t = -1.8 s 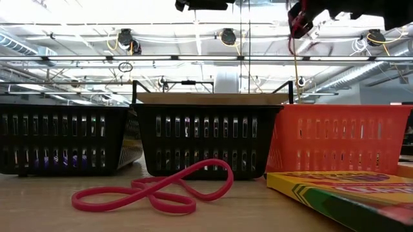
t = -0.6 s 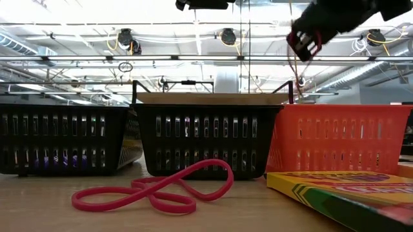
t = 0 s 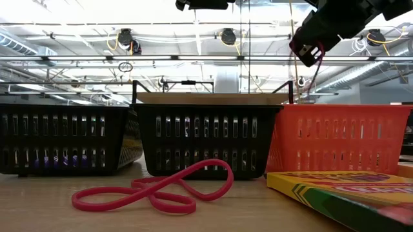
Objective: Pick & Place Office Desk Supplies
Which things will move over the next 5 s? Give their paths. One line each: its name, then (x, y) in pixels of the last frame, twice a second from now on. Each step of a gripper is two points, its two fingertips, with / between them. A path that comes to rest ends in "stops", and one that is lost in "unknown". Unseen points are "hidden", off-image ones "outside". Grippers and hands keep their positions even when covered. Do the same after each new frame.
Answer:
pink rubber band: (305, 77) (300, 75) (302, 77) (303, 78) (294, 90) hidden hidden hidden hidden hidden hidden
robot's right gripper: (293, 46)/(293, 46) (300, 38)/(290, 52) (306, 40)/(291, 60) (308, 42)/(297, 56) (307, 35)/(293, 51) (294, 38)/(287, 47) (319, 49)/(310, 56) (335, 93)/(330, 98) (353, 125)/(348, 131) (352, 137)/(349, 141) (366, 153)/(364, 155)

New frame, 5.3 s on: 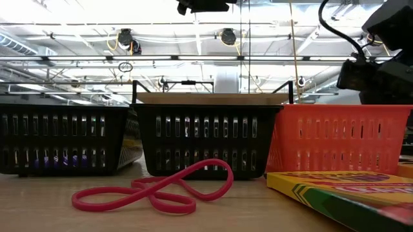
blue coil keychain: hidden hidden hidden hidden hidden hidden (305, 63) (304, 14) (289, 1) (270, 3) hidden
robot's left gripper: (228, 7)/outside (228, 7)/outside (228, 7)/outside (228, 7)/outside (228, 7)/outside (228, 7)/outside (228, 7)/outside (230, 1)/outside outside outside outside
robot's right gripper: (347, 143)/(346, 145) (341, 145)/(341, 146) (332, 149)/(332, 151) (331, 157)/(331, 157) (324, 159)/(324, 159) (307, 128)/(307, 128) (304, 53)/(304, 53) outside outside (269, 6)/(269, 6) outside

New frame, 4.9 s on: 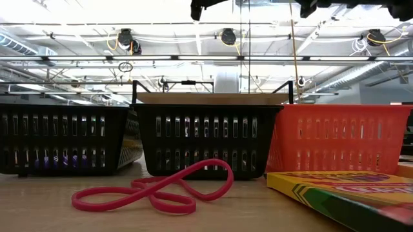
blue coil keychain: hidden hidden hidden hidden hidden hidden hidden (224, 0) (190, 2) (133, 7) (94, 44)
robot's left gripper: outside outside outside (258, 1)/outside outside outside outside outside outside (129, 14)/(129, 14) (102, 8)/(102, 7)
robot's right gripper: outside outside outside outside outside outside outside outside outside/(271, 1) stops

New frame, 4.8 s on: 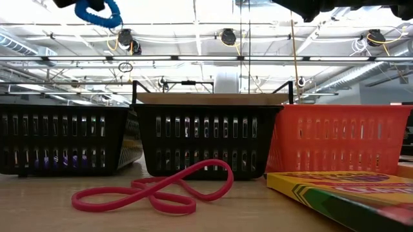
blue coil keychain: (98, 12) (87, 93) (79, 158) stops
robot's left gripper: (105, 9)/(105, 8) (96, 11)/(94, 1) (91, 28)/(86, 13) outside outside outside outside outside outside outside outside

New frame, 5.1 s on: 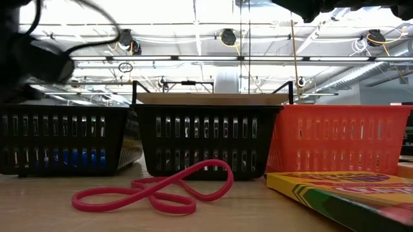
tan rubber band: hidden hidden (124, 29) (215, 4) hidden hidden hidden hidden hidden hidden hidden
robot's left gripper: outside (14, 78)/(14, 78) (127, 7)/(127, 7) outside outside outside outside outside outside stops
robot's right gripper: outside/(271, 3) outside/(271, 2) outside outside outside outside outside outside outside outside outside

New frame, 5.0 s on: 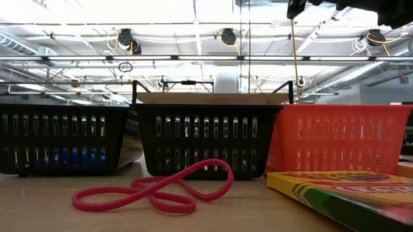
tan rubber band: hidden (263, 2) (278, 16) (295, 38) (303, 57) (303, 66) hidden hidden hidden hidden hidden
robot's left gripper: outside outside outside outside outside outside outside outside outside (203, 56)/(210, 51) (209, 115)/(219, 109)
robot's right gripper: outside outside outside (279, 8)/(279, 8) (299, 22)/(299, 22) (293, 39)/(292, 40) (308, 24)/(292, 46) (271, 19)/(262, 38) (285, 49)/(282, 59) (279, 27)/(276, 39) outside/(272, 11)

